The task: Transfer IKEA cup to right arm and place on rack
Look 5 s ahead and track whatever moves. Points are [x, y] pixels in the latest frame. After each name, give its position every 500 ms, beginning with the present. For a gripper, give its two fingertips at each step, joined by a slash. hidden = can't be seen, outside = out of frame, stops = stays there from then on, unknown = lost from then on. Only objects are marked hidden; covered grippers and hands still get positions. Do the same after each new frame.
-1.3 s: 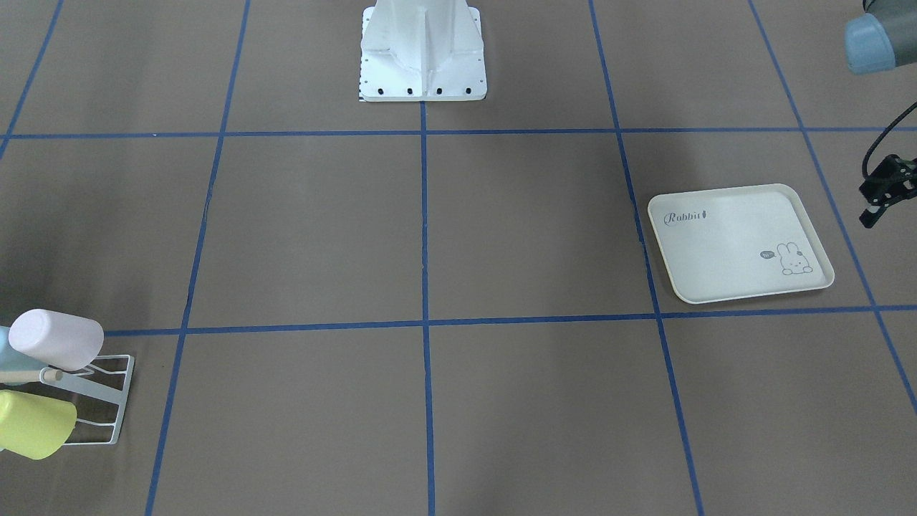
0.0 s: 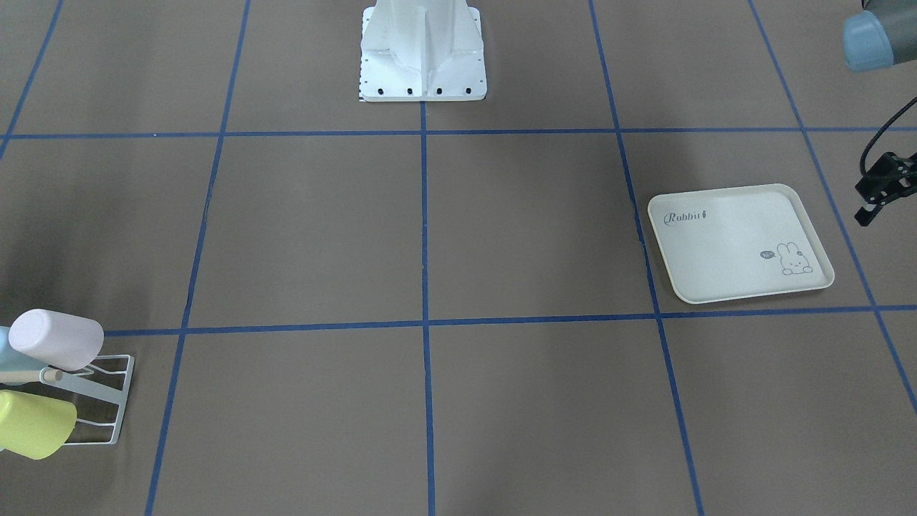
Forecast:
robot's left gripper: outside/[863, 223] outside/[862, 222] outside/[861, 222] outside/[858, 221] [915, 223]/[856, 219] outside/[864, 220] outside outside outside outside outside

